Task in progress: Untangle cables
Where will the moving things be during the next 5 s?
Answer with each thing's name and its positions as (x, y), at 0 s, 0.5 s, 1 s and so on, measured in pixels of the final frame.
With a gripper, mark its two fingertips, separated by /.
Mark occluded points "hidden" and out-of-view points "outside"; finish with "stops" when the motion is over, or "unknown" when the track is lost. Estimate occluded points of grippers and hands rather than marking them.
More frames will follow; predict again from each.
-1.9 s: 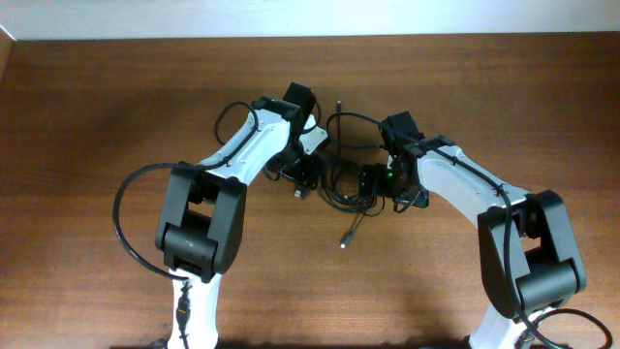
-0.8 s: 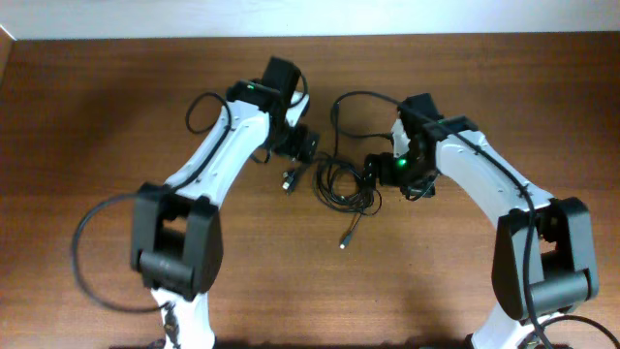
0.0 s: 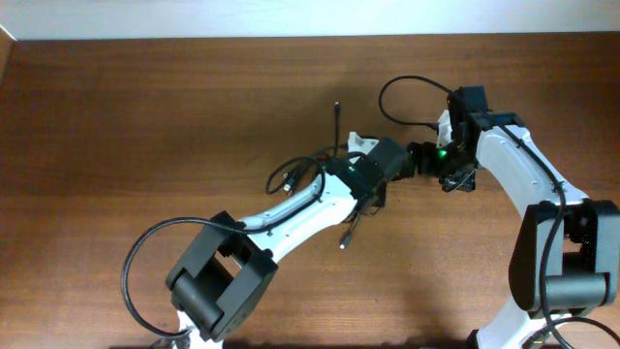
short black cable: (341, 181) (341, 181) (341, 181) (340, 182) (336, 186) (307, 189) (290, 189) (291, 187) (292, 184) (294, 180) (296, 180)
black USB cable: (343, 185) (343, 185) (343, 185) (342, 186) (336, 192) (306, 195) (288, 196) (288, 193) (289, 189) stops
thin black cable: (348, 192) (348, 192) (348, 192) (346, 193) (340, 198) (307, 201) (288, 202) (288, 199) (288, 195) stops
robot's left gripper: (359, 184)/(359, 184) (331, 194)/(336, 194) (283, 180)/(294, 181) (328, 194)/(338, 193) (324, 199)/(327, 198) (264, 195)/(264, 195) (252, 205)/(256, 205) (241, 167)/(242, 166) (253, 161)/(253, 161) (284, 170)/(284, 170) (283, 173)/(290, 173)
robot's right gripper: (403, 172)/(443, 183) (403, 172)/(443, 183) (403, 172)/(443, 183) (403, 172)/(443, 183) (403, 172)/(443, 183) (403, 173)/(443, 183) (403, 172)/(443, 183) (403, 172)/(443, 183) (403, 172)/(443, 183) (389, 167)/(425, 180) (362, 183)/(389, 191)

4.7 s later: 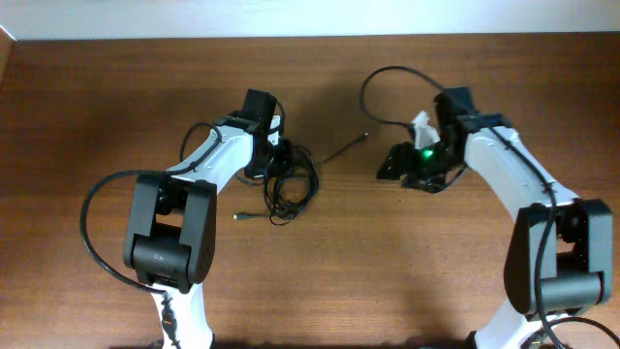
short black cable: (294, 180) (298, 180) (302, 180) (305, 180) (306, 177) (307, 175) (307, 175) (307, 175) (312, 175) (317, 175) (319, 173)
black USB cable: (290, 185) (293, 186) (296, 187) (299, 186) (300, 182) (301, 178) (301, 178) (301, 178) (308, 180) (314, 180) (317, 176)
thin black cable: (288, 191) (291, 191) (294, 191) (297, 190) (298, 185) (299, 181) (299, 181) (299, 181) (306, 182) (313, 182) (320, 179)
robot's left gripper: (284, 170)/(284, 170) (298, 183)/(314, 185) (306, 191)/(314, 192) (317, 177)/(317, 177) (298, 163)/(298, 163) (269, 174)/(278, 173) (312, 177)/(329, 182) (265, 162)/(291, 165) (313, 180)/(334, 185) (330, 184)/(333, 185) (324, 166)/(324, 166)
robot's right gripper: (378, 176)/(398, 184) (390, 175)/(420, 190) (412, 189)/(444, 206) (381, 193)/(407, 209) (354, 185)/(367, 196) (361, 200)/(379, 206) (363, 202)/(389, 211) (379, 198)/(406, 210) (401, 194)/(427, 210) (401, 194)/(427, 210) (376, 192)/(392, 206)

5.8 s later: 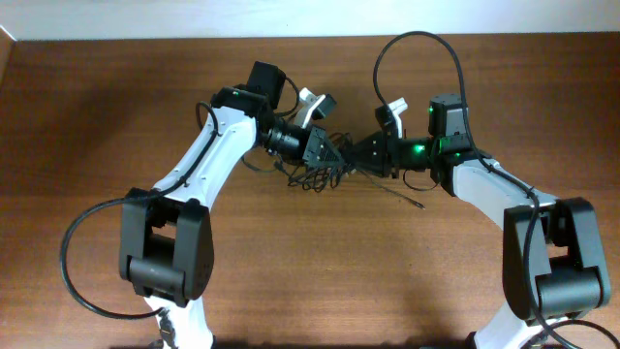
short black cable: (321, 170) (323, 169) (326, 170) (326, 178) (316, 182) (305, 184) (319, 199) (327, 208) stops
black USB cable: (324, 169) (330, 169) (336, 170) (347, 179) (374, 186) (384, 191) (398, 198) (407, 202) (406, 203) (406, 203) (404, 194)
thin black cable: (337, 174) (342, 173) (347, 174) (356, 182) (382, 188) (392, 192) (405, 197) (412, 201) (411, 202) (411, 203) (409, 194)
robot's left gripper: (343, 161)/(343, 161) (342, 158)/(342, 158) (341, 158)/(342, 158) (311, 165)/(311, 165) (244, 162)/(246, 162) (192, 181)/(197, 178) (169, 203)/(182, 186) (247, 169)/(280, 163) (321, 178)/(343, 186) (328, 181)/(347, 189) (341, 180)/(355, 186)
robot's right gripper: (344, 155)/(345, 159) (346, 151)/(346, 152) (336, 157)/(336, 157) (366, 192)/(366, 192) (408, 192)/(408, 192) (431, 197)/(431, 197) (458, 206)/(465, 211) (445, 194)/(485, 210) (418, 181)/(459, 195) (414, 190)/(453, 204) (414, 190)/(452, 203)

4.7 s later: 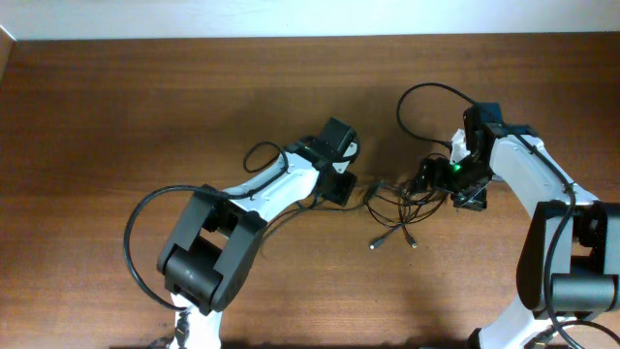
short black cable: (327, 208) (324, 202) (319, 197) (307, 201) (315, 209) (288, 201) (286, 202) (245, 165) (255, 172) (257, 176) (245, 174)
black USB cable: (406, 203) (402, 190) (396, 177) (373, 163) (375, 165) (376, 172) stops
thin black cable: (411, 203) (408, 190) (403, 177) (381, 165) (384, 167) (387, 172) stops
robot's left gripper: (327, 186)/(347, 194) (350, 182)/(350, 182) (294, 136)/(294, 136) (278, 176)/(278, 176) (281, 168)/(281, 168) (239, 156)/(249, 154) (277, 186)/(309, 185) (213, 133)/(213, 133) (249, 149)/(258, 146) (261, 155)/(278, 151) (224, 162)/(268, 160)
robot's right gripper: (414, 190)/(452, 203) (414, 190)/(452, 203) (426, 191)/(459, 200) (415, 181)/(454, 193) (424, 175)/(427, 176) (430, 175)/(432, 176) stops

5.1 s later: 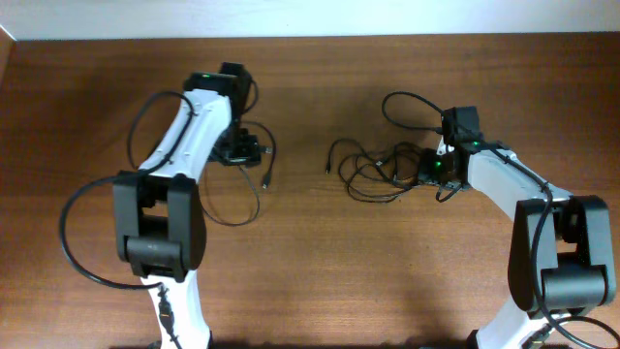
short black cable: (242, 174) (237, 170) (136, 139) (132, 150) (130, 160) stops
black USB cable: (372, 172) (372, 172) (372, 172) (372, 172) (372, 172) (372, 172) (369, 178) (364, 189) (359, 200) (371, 198) (384, 196)
thin black cable: (387, 172) (387, 172) (387, 172) (387, 172) (387, 172) (387, 172) (385, 178) (383, 189) (381, 201) (394, 198) (408, 200)
robot's left gripper: (204, 170)/(249, 166) (202, 191)/(214, 187) (93, 143)/(93, 143) (107, 164)/(108, 164) (82, 169)/(124, 145) (218, 146)/(251, 130) (298, 174)/(310, 174) (300, 169)/(303, 169) (293, 166)/(293, 166) stops
robot's right gripper: (427, 174)/(434, 176) (425, 173)/(434, 176) (426, 173)/(434, 176) (426, 173)/(434, 176) (425, 173)/(434, 176) (417, 170)/(438, 176) (415, 191)/(415, 191) (397, 175)/(422, 187) (408, 187)/(411, 189) (407, 165)/(407, 165) (389, 171)/(389, 171)

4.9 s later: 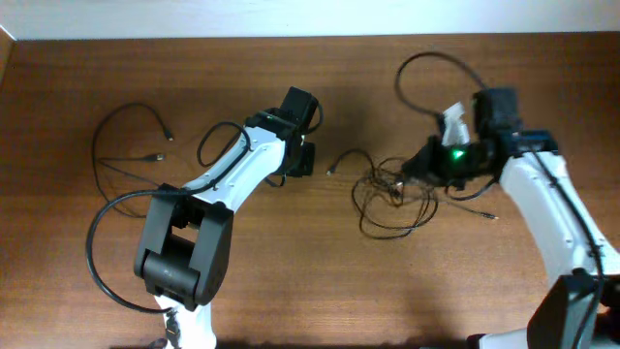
black USB cable: (386, 195) (376, 200) (376, 200) (374, 203) (371, 203) (373, 192) (374, 181) stops
thin black cable: (410, 198) (401, 210) (401, 210) (394, 209) (397, 191) (428, 149) (458, 107) (452, 164) (447, 178) (441, 193) (438, 202)
robot's left gripper: (290, 166)/(296, 166) (267, 164)/(309, 166) (267, 165)/(309, 167) (247, 167)/(289, 163) (306, 163)/(337, 173) (332, 179)/(340, 181) (330, 183)/(334, 184) stops
robot's right gripper: (404, 169)/(404, 169) (403, 171)/(425, 182) (370, 194)/(394, 192) (379, 209)/(379, 209) (355, 132)/(355, 132) (415, 57)/(415, 57) (521, 30)/(521, 30) (494, 129)/(494, 129) (457, 168)/(457, 168) (447, 184)/(448, 185) (425, 161)/(454, 185)

